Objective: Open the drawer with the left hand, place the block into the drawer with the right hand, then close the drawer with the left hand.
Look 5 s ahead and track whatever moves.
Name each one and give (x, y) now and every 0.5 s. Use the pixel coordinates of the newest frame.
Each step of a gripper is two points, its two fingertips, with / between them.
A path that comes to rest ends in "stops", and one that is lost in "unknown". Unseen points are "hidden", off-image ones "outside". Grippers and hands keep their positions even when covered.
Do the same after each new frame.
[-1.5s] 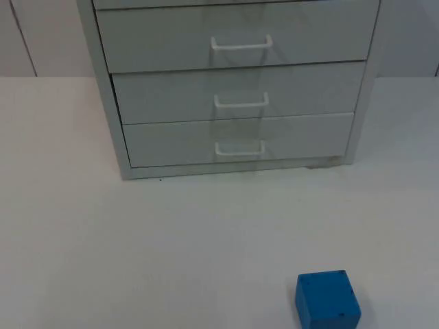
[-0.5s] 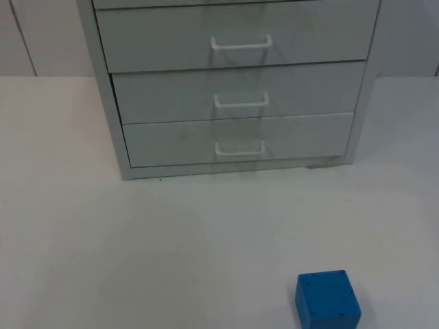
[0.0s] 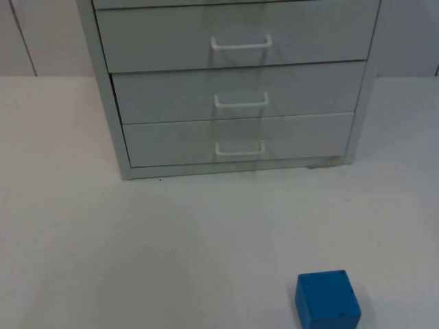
grey drawer with white handle: (239, 139) (239, 139) (239, 139) (239, 139) (239, 139) (239, 139) (239, 139) (239, 139) (239, 139) (239, 140) (244, 159)
robot's left gripper: outside outside outside/(44, 178) (116, 151)/(155, 196) (193, 142)/(205, 201) (209, 182)/(209, 236) (251, 164)/(252, 214) (250, 156)/(253, 202) (242, 155)/(244, 199) (242, 164)/(243, 168) (254, 217)/(254, 221)

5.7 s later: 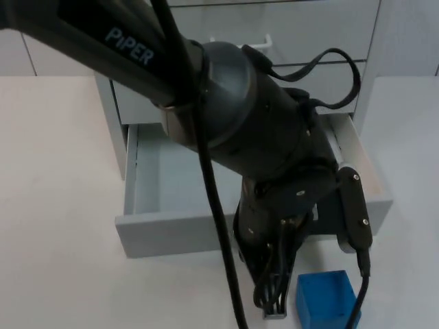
robot's left gripper: (263, 265)/(263, 269) (269, 253)/(273, 298) (276, 192)/(290, 254) (217, 119)/(253, 165) (48, 50)/(104, 72) outside outside outside outside stops
robot's right gripper: outside outside outside outside outside outside outside outside outside (399, 295)/outside (323, 285)/(404, 264)

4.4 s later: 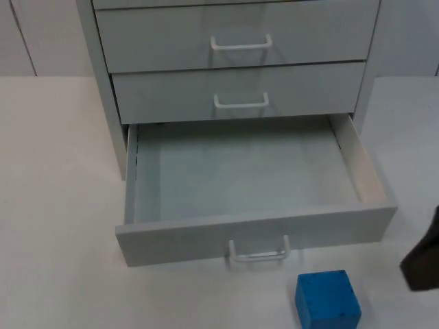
blue block: (328, 302) (328, 302) (328, 302) (331, 284) (338, 240) (346, 195) (349, 160) (346, 141) (301, 171) (300, 186) (300, 186)
robot's right gripper: (434, 272)/outside (332, 280)/(415, 257) (297, 304)/(373, 285) (293, 310)/(362, 293) (310, 305)/(351, 297) (325, 189)/(370, 182) (355, 132)/(399, 128) (333, 133)/(371, 131) (285, 167)/(318, 160) (277, 184)/(320, 176) (278, 108)/(332, 103)

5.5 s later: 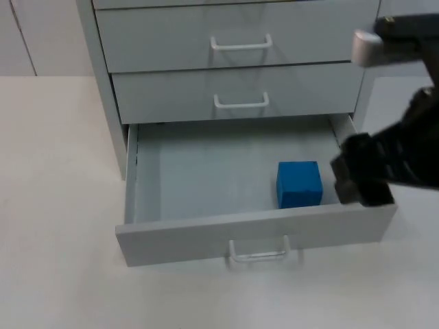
robot's left gripper: outside outside outside outside outside outside (78, 164)/(78, 164) (188, 219)/(188, 219) (240, 252)/(240, 252) (250, 247)/(250, 247) (256, 235)/(256, 235)
robot's right gripper: (354, 191)/(414, 179) (429, 191)/outside outside outside outside outside outside outside stops

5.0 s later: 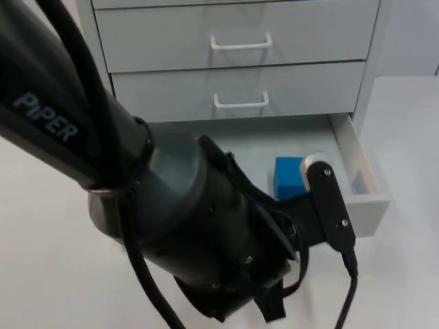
blue block: (296, 180) (287, 147) hidden hidden hidden hidden hidden hidden hidden hidden hidden
grey drawer with white handle: (249, 185) (244, 165) (240, 145) (240, 143) (239, 141) stops
robot's left gripper: (256, 235)/(256, 235) (227, 188)/(227, 188) (206, 140)/(206, 140) (202, 127)/(202, 127) (204, 136)/(204, 136) (197, 140)/(197, 140) (175, 142)/(175, 142) (175, 189)/(175, 189) (80, 66)/(80, 66) outside outside

